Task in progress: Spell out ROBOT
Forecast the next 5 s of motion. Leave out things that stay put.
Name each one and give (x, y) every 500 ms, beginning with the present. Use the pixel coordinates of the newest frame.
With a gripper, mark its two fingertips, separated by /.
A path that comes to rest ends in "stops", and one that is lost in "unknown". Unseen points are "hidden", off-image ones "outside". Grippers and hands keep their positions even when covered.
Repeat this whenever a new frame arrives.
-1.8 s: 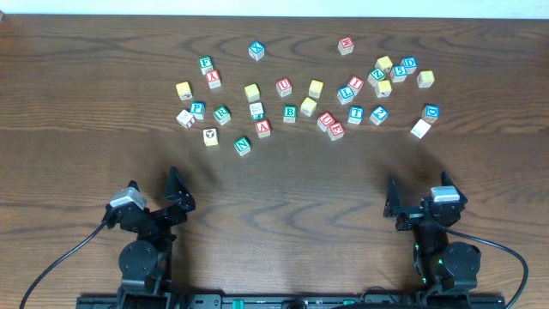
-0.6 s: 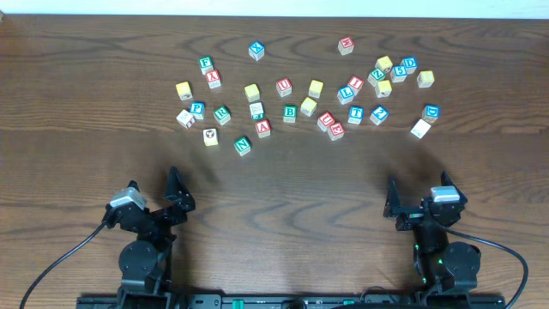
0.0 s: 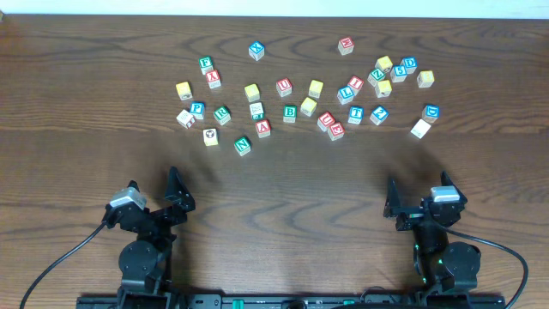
robot's left gripper: (135, 182)/(173, 169) (135, 182)/(173, 169) (135, 182)/(173, 169) (135, 182)/(173, 169) (137, 181)/(175, 169) (132, 163)/(175, 155) (143, 127)/(189, 118) (173, 122)/(214, 113) (198, 121)/(237, 108) (202, 106)/(238, 87) (202, 111)/(235, 90)

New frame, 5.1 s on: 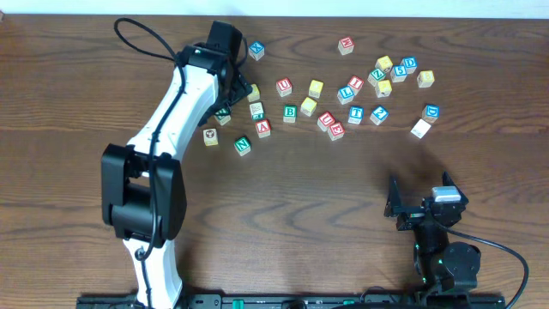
robot's left gripper: (203, 114)/(235, 94) (205, 121)/(236, 102) (207, 119)/(238, 100) (201, 118)/(231, 99) (200, 124)/(230, 104) (208, 122)/(233, 106) (214, 121)/(236, 108) (215, 124)/(236, 111) (219, 121)/(233, 112) stops

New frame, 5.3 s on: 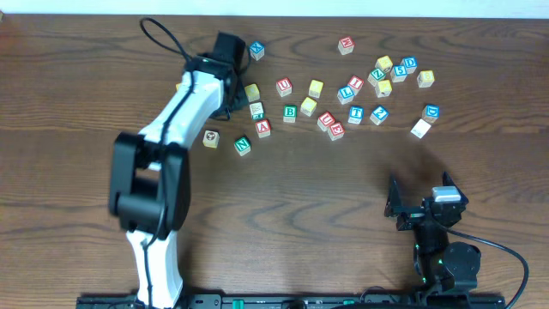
robot's left gripper: (219, 104)/(229, 101) (197, 119)/(209, 116) (226, 158)/(238, 158) (247, 184)/(258, 184) (246, 187)/(256, 187) (247, 186)/(257, 186) (244, 188)/(254, 188) (243, 188)/(254, 188) (239, 188)/(258, 187) (243, 173)/(265, 173) (237, 154)/(262, 154)

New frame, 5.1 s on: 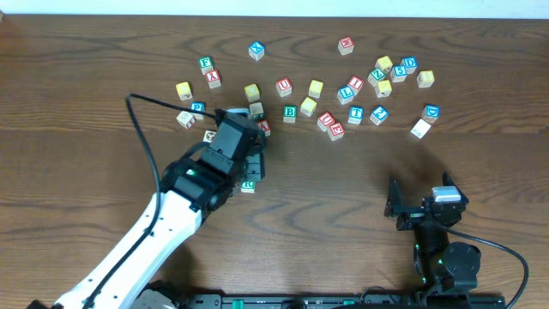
robot's left gripper: (233, 152)/(259, 152) (221, 145)/(248, 149) (224, 119)/(254, 119) (241, 90)/(269, 82) (237, 104)/(261, 94) (239, 98)/(260, 89) (241, 94)/(262, 85) stops

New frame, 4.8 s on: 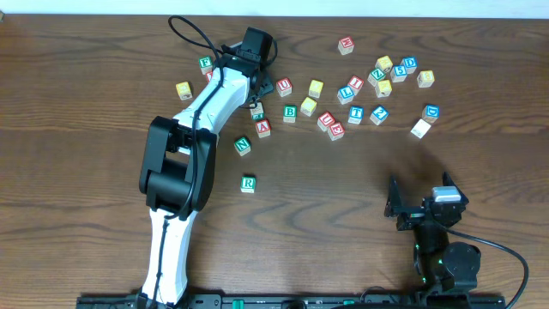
robot's left gripper: (240, 92)/(260, 85) (240, 93)/(259, 85) (240, 94)/(259, 86) (240, 96)/(259, 88) (241, 95)/(259, 88) (246, 93)/(255, 90) (246, 93)/(255, 90) (244, 89)/(253, 86) (225, 79)/(237, 77) (217, 131)/(229, 131) (237, 175)/(248, 177)

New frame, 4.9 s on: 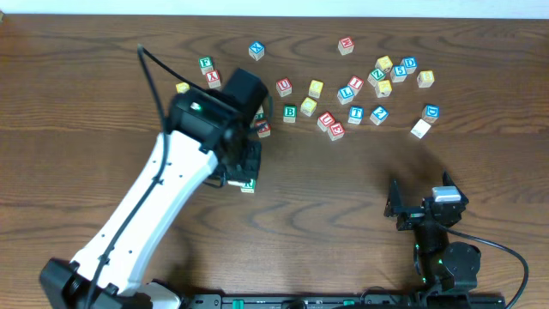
robot's left gripper: (232, 170)/(244, 172) (267, 183)/(277, 185) (259, 195)/(269, 196) (261, 189)/(271, 189) (261, 187)/(271, 187) (259, 187)/(269, 187) (260, 186)/(269, 186) stops

